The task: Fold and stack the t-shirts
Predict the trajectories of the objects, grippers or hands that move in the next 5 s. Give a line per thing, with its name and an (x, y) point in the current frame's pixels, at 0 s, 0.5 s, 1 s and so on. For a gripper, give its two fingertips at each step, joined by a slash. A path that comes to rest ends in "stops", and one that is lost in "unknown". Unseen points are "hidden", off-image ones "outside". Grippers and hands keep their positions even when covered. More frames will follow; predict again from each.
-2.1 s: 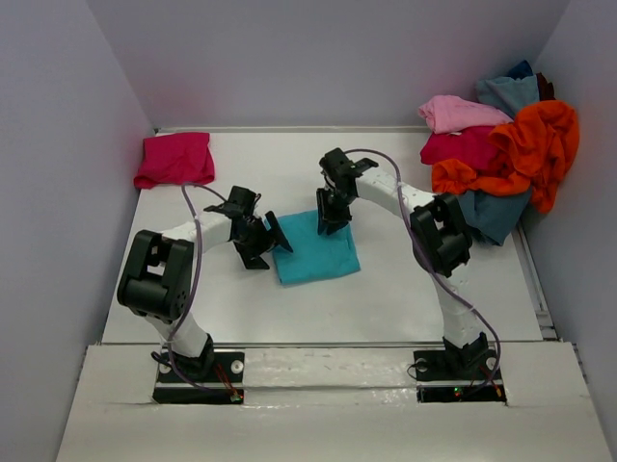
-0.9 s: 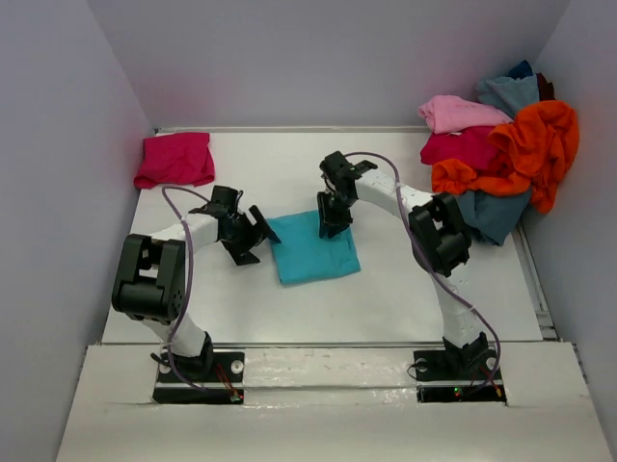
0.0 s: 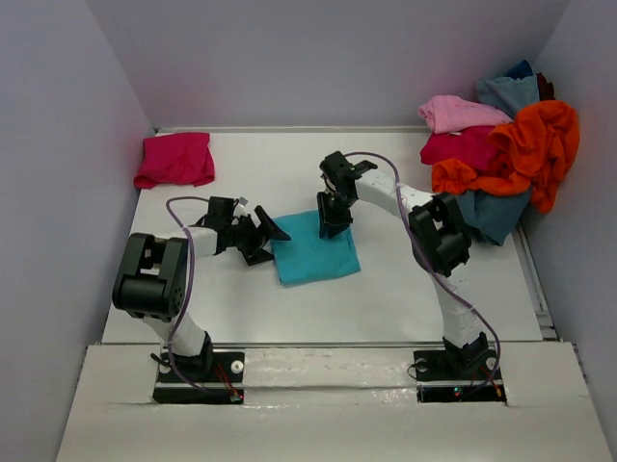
teal folded t-shirt: (314, 247) (320, 247) (324, 247) (324, 246) (320, 233) (298, 184) (254, 164) (212, 142) (189, 138) (185, 144) (182, 150)
robot's left gripper: (273, 258)/(289, 240) (291, 253)/(307, 236) (303, 253)/(312, 244) (306, 251)/(307, 250) (300, 233)/(302, 233) (281, 179)/(283, 178) (236, 160)/(238, 159) (199, 135)/(201, 134) (172, 136)/(174, 135) (163, 154)/(165, 152) (158, 152)/(160, 151)
robot's right gripper: (321, 236)/(329, 236) (323, 237)/(330, 237) (323, 236)/(331, 237) (324, 236)/(331, 237) (325, 219)/(350, 220) (343, 209)/(371, 213) (352, 225)/(380, 228) (357, 237)/(385, 241) (357, 239)/(385, 243) (353, 242)/(381, 246) (351, 240)/(378, 244)

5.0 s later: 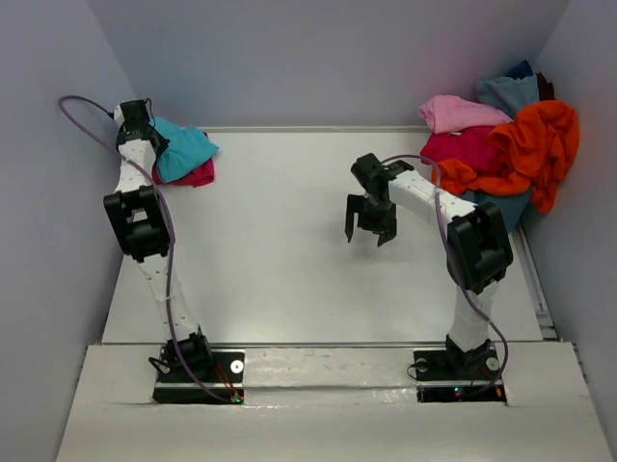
teal folded t-shirt: (181, 150) (164, 132) (167, 134) (179, 136) (181, 151) (176, 154) (172, 162) (166, 167) (162, 170) stops
robot's left gripper: (158, 152)/(159, 150) (150, 124)/(152, 123) (158, 124)/(160, 123) (173, 130)/(174, 128) (171, 147)/(173, 145) (160, 143)/(162, 142) (153, 154)/(171, 133) (159, 156)/(177, 134) (163, 132)/(184, 111) (184, 166)/(203, 149) (186, 169)/(205, 153)
robot's right gripper: (351, 241)/(378, 244) (350, 240)/(377, 243) (350, 242)/(377, 245) (349, 244)/(376, 247) (349, 246)/(376, 250) (349, 247)/(376, 250) (349, 249)/(376, 252) (349, 258)/(375, 260) stops

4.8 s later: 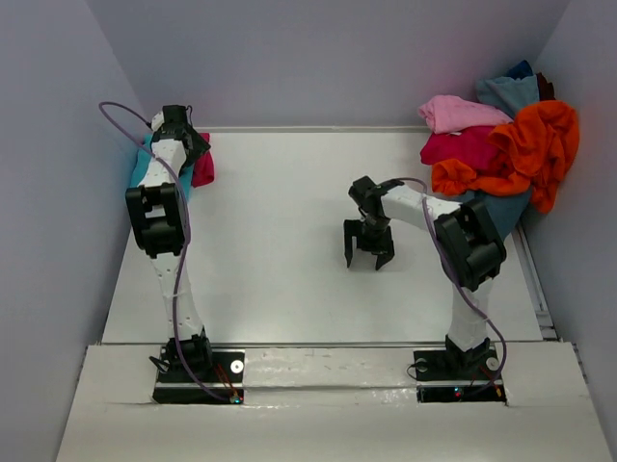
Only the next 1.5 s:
robot's left gripper: (184, 171)/(203, 154) (211, 148)/(234, 136) (275, 188)/(302, 185) (295, 218)/(323, 219)
robot's right gripper: (348, 266)/(375, 269) (349, 237)/(377, 240) (362, 233)/(394, 237) (362, 236)/(394, 241)

